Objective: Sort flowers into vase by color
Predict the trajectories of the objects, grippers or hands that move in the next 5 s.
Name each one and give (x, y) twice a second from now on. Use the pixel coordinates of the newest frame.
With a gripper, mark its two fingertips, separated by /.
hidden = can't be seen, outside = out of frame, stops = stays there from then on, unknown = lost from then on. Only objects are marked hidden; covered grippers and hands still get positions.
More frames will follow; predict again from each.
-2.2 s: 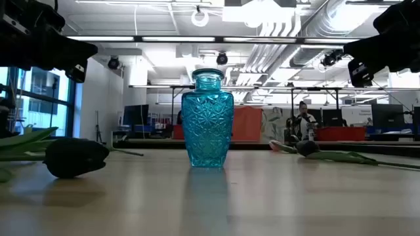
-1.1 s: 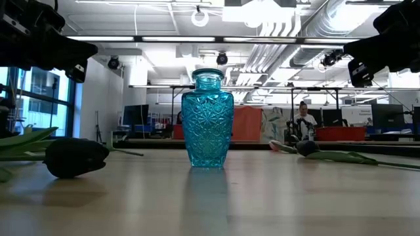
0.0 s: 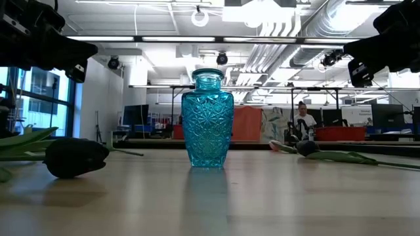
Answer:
robot's right gripper: (345, 50)/(345, 50) (345, 49)/(345, 50) (345, 50)/(345, 50) (345, 50)/(345, 50) (345, 50)/(345, 50) (345, 50)/(345, 50) (343, 29)/(343, 29) (319, 39)/(319, 39) (289, 85)/(289, 85) (289, 132)/(299, 135) (288, 155)/(300, 156)

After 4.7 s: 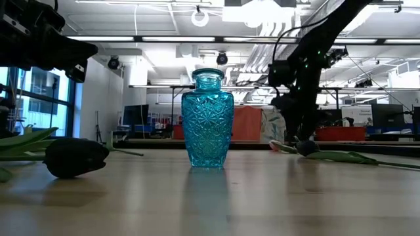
pink tulip: (289, 148) (284, 137) (256, 78) (220, 15) (215, 23) (211, 31) (209, 39) (224, 62) (230, 68) stops
robot's left gripper: (97, 51)/(97, 51) (97, 51)/(97, 51) (97, 51)/(97, 51) (97, 51)/(97, 51) (97, 51)/(97, 51) (97, 51)/(97, 51) (97, 51)/(97, 51) (97, 51)/(97, 51) (97, 51)/(97, 51) (100, 50)/(100, 50) (98, 1)/(97, 0)
robot's right gripper: (290, 142)/(302, 145) (292, 155)/(298, 155) (259, 83)/(259, 83) (215, 13)/(215, 13) (208, 22)/(208, 22) (207, 34)/(207, 34) (206, 41)/(207, 43) (224, 53)/(226, 63) (267, 63)/(265, 71) (287, 58)/(288, 69) (277, 44)/(282, 62)

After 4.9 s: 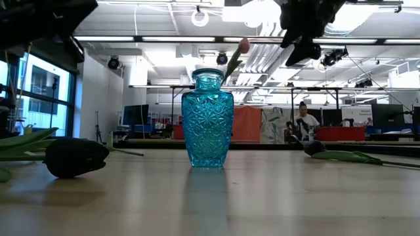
pink tulip: (28, 144) (28, 144) (28, 144) (28, 144) (28, 144) (28, 144) (28, 144) (43, 105) (145, 20) (196, 16) (205, 26)
robot's left gripper: (98, 4)/(98, 4) outside outside outside outside outside outside outside (148, 10)/(148, 10) (205, 12)/(205, 12) (210, 29)/(210, 29)
robot's right gripper: (282, 48)/(287, 65) (269, 40)/(276, 59) (312, 57)/(310, 72) (320, 46)/(315, 67) (333, 24)/(330, 53) (360, 37)/(353, 61) (355, 48)/(350, 66) (347, 51)/(340, 66) (334, 26)/(334, 44) (330, 18)/(332, 35) (328, 16)/(331, 33)

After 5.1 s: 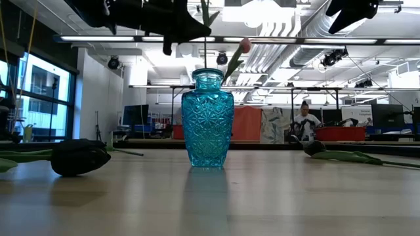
pink tulip: (205, 28) (202, 45) (195, 57) (186, 59) stops
black tulip: (106, 147) (106, 147) (106, 147) (106, 147) (106, 147) (106, 147) (106, 147) (104, 147) (117, 103) (125, 24) (174, 4)
robot's left gripper: (210, 32)/(210, 32) (211, 54)/(212, 53) (192, 60)/(197, 51) (144, 66)/(150, 56) (89, 115)/(103, 114) (98, 134)/(114, 132) (101, 146)/(117, 143) (100, 153)/(105, 152) (118, 116)/(119, 116) (136, 25)/(136, 25) outside
robot's right gripper: (328, 17)/(331, 33) (328, 20)/(332, 34) (329, 21)/(332, 35) (329, 21)/(332, 35) (325, 22)/(330, 35) (321, 25)/(328, 37) (321, 25)/(327, 36) (317, 31)/(324, 41) (306, 26)/(312, 33) (298, 14)/(307, 24) outside/(297, 13)

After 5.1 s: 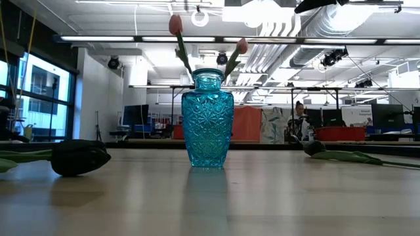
black tulip: (186, 3) (202, 10) (203, 15) (207, 23) (202, 36) (202, 53) (198, 62) (191, 58) stops
black tulip: (354, 156) (354, 156) (354, 156) (354, 156) (354, 156) (354, 156) (354, 156) (354, 156) (354, 156) (354, 156) (340, 127)
robot's left gripper: outside outside outside outside (208, 12)/outside (193, 19)/(193, 3) (156, 18)/outside (152, 24)/(155, 6) (149, 19)/outside (136, 7)/outside (135, 9)/outside
robot's right gripper: outside/(296, 12) (285, 0)/(295, 15) (285, 0)/(295, 15) (285, 1)/(295, 15) (286, 0)/(295, 15) (286, 0)/(295, 15) (290, 7)/(298, 21) (355, 98)/(372, 113) (361, 139)/(381, 147) (362, 165)/(384, 165) (354, 132)/(355, 132)

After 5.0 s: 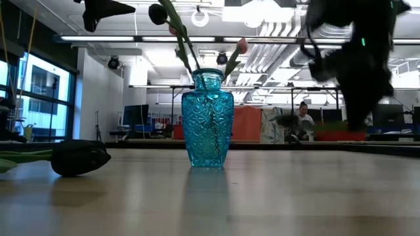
black tulip: (340, 127) (302, 52) hidden hidden (212, 19) (217, 29) (221, 40) (225, 49) stops
black tulip: (51, 158) (51, 158) (51, 158) (51, 158) (51, 158) (51, 158) (51, 158) (51, 158) (53, 157) (55, 157) (65, 40)
robot's left gripper: (135, 9)/outside (134, 11)/outside (134, 12)/outside (134, 13)/outside (132, 19)/(136, 1) (132, 19)/(136, 1) (130, 24)/(134, 3) (56, 67)/(53, 38) outside outside outside
robot's right gripper: (354, 132)/(355, 132) (260, 13)/(259, 13) outside outside outside outside/(225, 20) (269, 12)/(267, 33) (314, 32)/(319, 48) (319, 46)/(325, 61) (320, 47)/(325, 61) (317, 49)/(323, 60)

